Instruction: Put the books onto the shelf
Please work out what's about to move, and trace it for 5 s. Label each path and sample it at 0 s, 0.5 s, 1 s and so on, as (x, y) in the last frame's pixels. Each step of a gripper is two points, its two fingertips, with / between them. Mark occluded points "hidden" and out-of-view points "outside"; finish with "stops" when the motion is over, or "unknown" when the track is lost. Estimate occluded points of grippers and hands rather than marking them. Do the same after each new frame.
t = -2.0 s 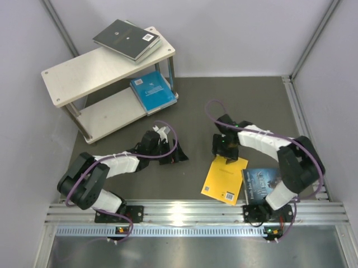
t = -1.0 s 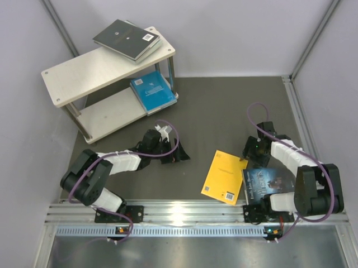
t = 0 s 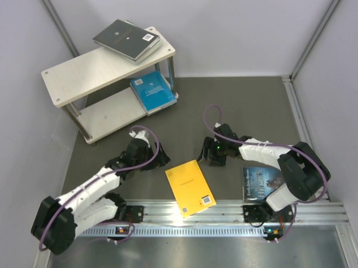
yellow book: (191, 189) (191, 189) (191, 189) (187, 188) (181, 186) (178, 188) (176, 188) (173, 199) (172, 204) (170, 202) (170, 199)
robot's left gripper: (154, 164)/(169, 160) (164, 185)/(179, 181) (173, 202)/(189, 198) (179, 202)/(194, 197) (171, 199)/(182, 194) (164, 199)/(176, 192) (163, 198)/(174, 195) (164, 191)/(175, 192) (172, 171)/(179, 168) (155, 179)/(165, 173) (159, 183)/(167, 177)
robot's right gripper: (199, 161)/(209, 164) (201, 170)/(212, 172) (196, 181)/(207, 181) (196, 181)/(207, 181) (192, 176)/(192, 176) (191, 184)/(191, 184) (190, 184)/(190, 184) (186, 209)/(190, 212) (186, 212)/(193, 217) (181, 202)/(194, 205) (176, 202)/(186, 207)

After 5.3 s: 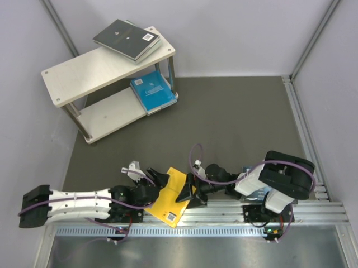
yellow book: (171, 197) (183, 193) (185, 187) (189, 166) (192, 145) (184, 140) (175, 135) (167, 131) (159, 130) (151, 129) (138, 125)
robot's left gripper: (160, 182)/(168, 176) (164, 186)/(172, 179) (167, 189)/(174, 182) (163, 186)/(173, 180) (167, 156)/(182, 153) (165, 149)/(174, 149) (177, 143)/(178, 143) (162, 139)/(163, 139) (156, 136)/(157, 136) (150, 137)/(150, 136) (131, 147)/(141, 136)
robot's right gripper: (176, 200)/(186, 205) (178, 184)/(188, 191) (180, 169)/(186, 172) (184, 179)/(185, 179) (192, 137)/(193, 137) (189, 131)/(189, 132) (184, 124)/(184, 125) (186, 132)/(185, 141) (175, 143)/(176, 150) (170, 145)/(171, 146) (159, 139)/(159, 139)

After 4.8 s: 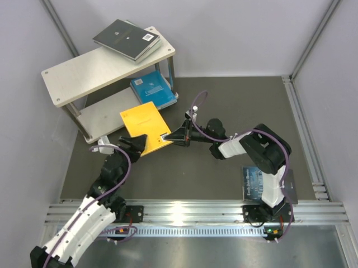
yellow book: (147, 128) (124, 120) (113, 117) (110, 118) stops
dark blue illustrated book: (270, 185) (270, 185) (270, 185) (270, 185) (270, 185) (270, 185) (270, 185) (270, 185) (243, 186) (217, 188) (211, 189)
robot's left gripper: (138, 144)/(145, 135) (110, 151)/(123, 138) (98, 153)/(112, 140) (100, 153)/(115, 142) (102, 154)/(118, 142) (111, 152)/(127, 142) (144, 149)/(158, 143) (166, 158)/(180, 155) (165, 159)/(179, 156) (157, 161)/(172, 157) (168, 174)/(182, 171)
robot's right gripper: (164, 139)/(164, 139) (140, 135)/(140, 136) (121, 126)/(122, 126) (113, 123)/(120, 127) (118, 135)/(129, 138) (139, 150)/(149, 149) (258, 111)/(268, 119) (304, 154)/(309, 168) (282, 158)/(287, 170) (205, 143)/(215, 151) (229, 160)/(242, 168)

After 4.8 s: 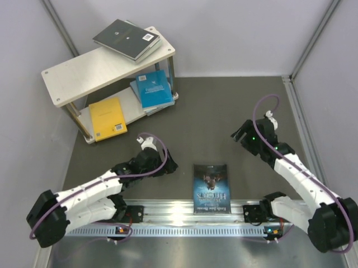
dark blue illustrated book: (211, 189) (211, 189) (210, 184) (206, 176) (188, 161) (181, 153) (171, 147) (162, 140) (155, 136) (155, 112) (153, 97)
robot's left gripper: (161, 169)/(177, 166) (182, 175)/(194, 173) (199, 173)/(207, 170) (183, 169)/(194, 166) (169, 155)/(177, 157) (173, 151)/(174, 152) (165, 149)/(167, 149) (157, 141)/(159, 140) (147, 140)/(148, 138) (142, 143)/(151, 135) (134, 150)/(144, 143)
robot's right gripper: (232, 136)/(243, 145) (223, 171)/(235, 178) (205, 181)/(210, 186) (209, 170)/(210, 171) (189, 152)/(189, 153) (181, 139)/(179, 142) (187, 142)/(187, 150) (170, 152)/(171, 159) (169, 147)/(169, 148) (170, 121)/(170, 122) (160, 99)/(161, 100)

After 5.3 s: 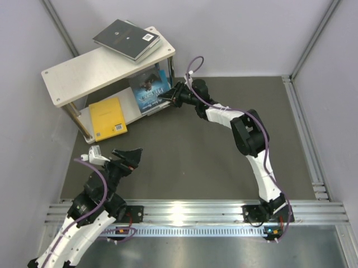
yellow book: (108, 118) (108, 118) (108, 118) (108, 118) (108, 118) (108, 118) (107, 115) (105, 111) stops
robot's left gripper: (131, 156)/(141, 148) (131, 157)/(141, 149) (132, 157)/(141, 149) (132, 157)/(142, 149) (128, 155)/(142, 147) (124, 135)/(143, 129) (113, 136)/(129, 129) stops
robot's right gripper: (158, 97)/(159, 99) (161, 92)/(162, 93) (163, 86)/(170, 93) (179, 96)/(188, 103) (204, 103)/(216, 107) (223, 112)/(237, 107) (222, 140)/(235, 136) (218, 142)/(231, 137) (219, 136)/(236, 136) (250, 129)/(270, 132) (252, 127)/(271, 129)

